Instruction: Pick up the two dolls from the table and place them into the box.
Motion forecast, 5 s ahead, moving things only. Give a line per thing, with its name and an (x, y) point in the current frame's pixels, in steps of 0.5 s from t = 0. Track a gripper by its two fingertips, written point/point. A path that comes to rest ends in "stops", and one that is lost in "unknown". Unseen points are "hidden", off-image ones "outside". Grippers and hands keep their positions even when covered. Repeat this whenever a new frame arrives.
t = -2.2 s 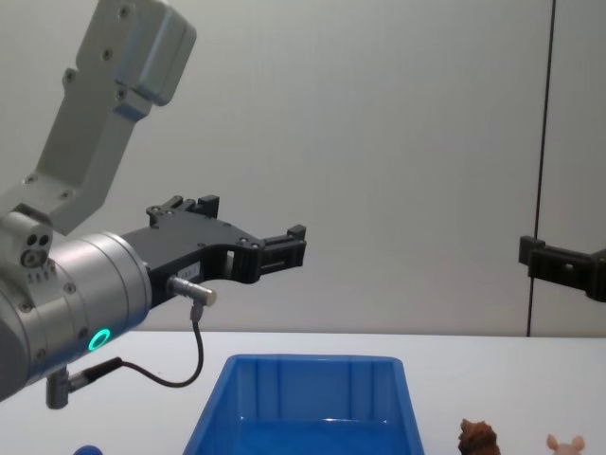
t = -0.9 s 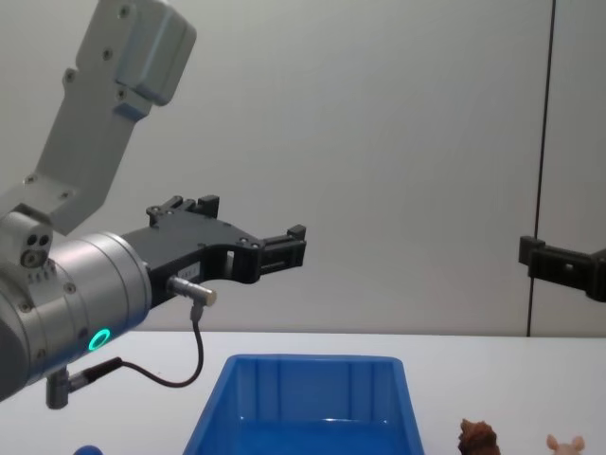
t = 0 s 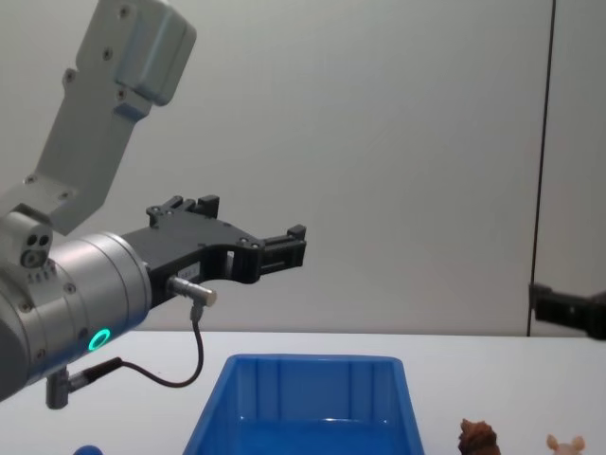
pink toy pig: (566, 448) (566, 448) (566, 448) (566, 448) (566, 448) (567, 432) (561, 399) (517, 329) (433, 316) (324, 421) hidden
right gripper: (537, 296)/(604, 276) (553, 361)/(604, 336) (566, 423)/(604, 391) outside outside outside (550, 420)/(586, 408) (507, 349)/(546, 336) (425, 337)/(463, 323) (325, 384)/(370, 360) (277, 405)/(346, 368)

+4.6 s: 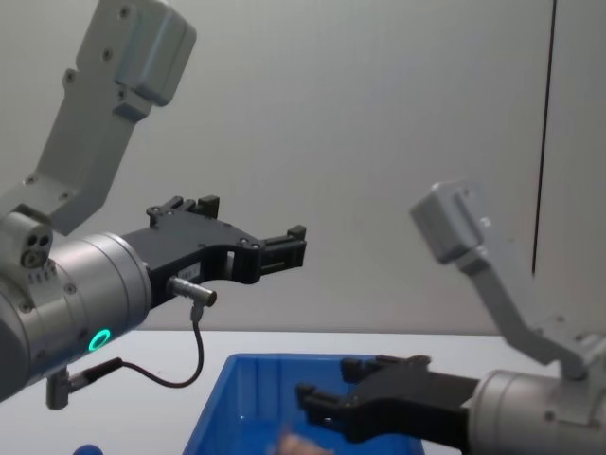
brown toy lion: (479, 442) (479, 442) (479, 442) (479, 442) (479, 442) (479, 442) (479, 442) (479, 442) (478, 432) (462, 383) (427, 354)
right gripper: (305, 394)/(351, 369) (270, 408)/(345, 368) (342, 402)/(421, 365) (413, 397)/(497, 361) (461, 410)/(546, 378) (473, 447)/(554, 426) outside outside (469, 453)/(512, 453) (454, 411)/(498, 408) (420, 368)/(469, 356)

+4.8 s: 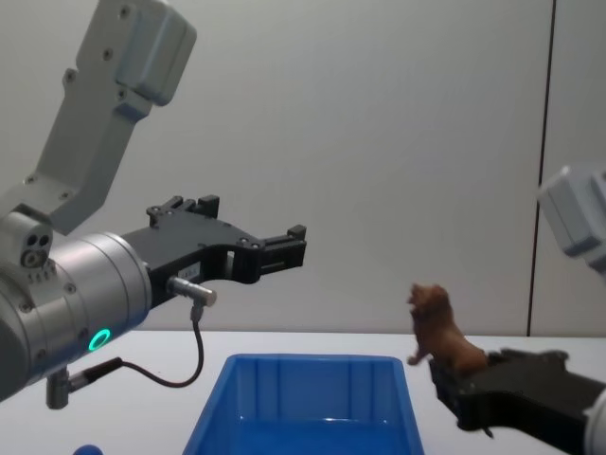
brown toy lion: (445, 339) (400, 377) (355, 414) (328, 437) stops
left gripper: (210, 205)/(297, 236) (210, 205)/(297, 236) (210, 205)/(297, 236) (210, 205)/(297, 236) (208, 206)/(295, 237) (189, 214)/(277, 244) (138, 250)/(226, 278) (100, 313)/(185, 336) (61, 376)/(144, 394) (45, 419)/(120, 433) (63, 434)/(120, 444)
right gripper: (439, 368)/(483, 360) (391, 367)/(448, 349) (342, 367)/(412, 338) (347, 359)/(427, 327) (424, 342)/(509, 318) (463, 342)/(551, 322) (475, 343)/(564, 322) (477, 344)/(566, 323) stops

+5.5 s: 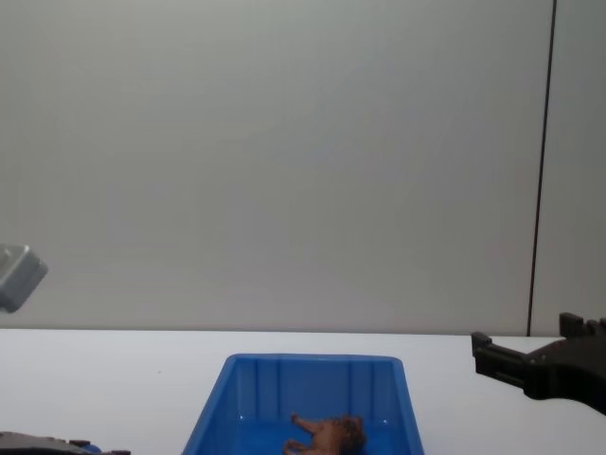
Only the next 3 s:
blue rounded toy: (88, 451) (87, 448) (94, 421) (147, 346) (226, 297) (251, 377) (266, 426)
left gripper: (80, 448)/(121, 453) (87, 440)/(110, 446) (95, 396)/(116, 403) (147, 318)/(166, 325) (223, 266)/(245, 275) (280, 247)/(323, 263) (314, 236)/(369, 256)

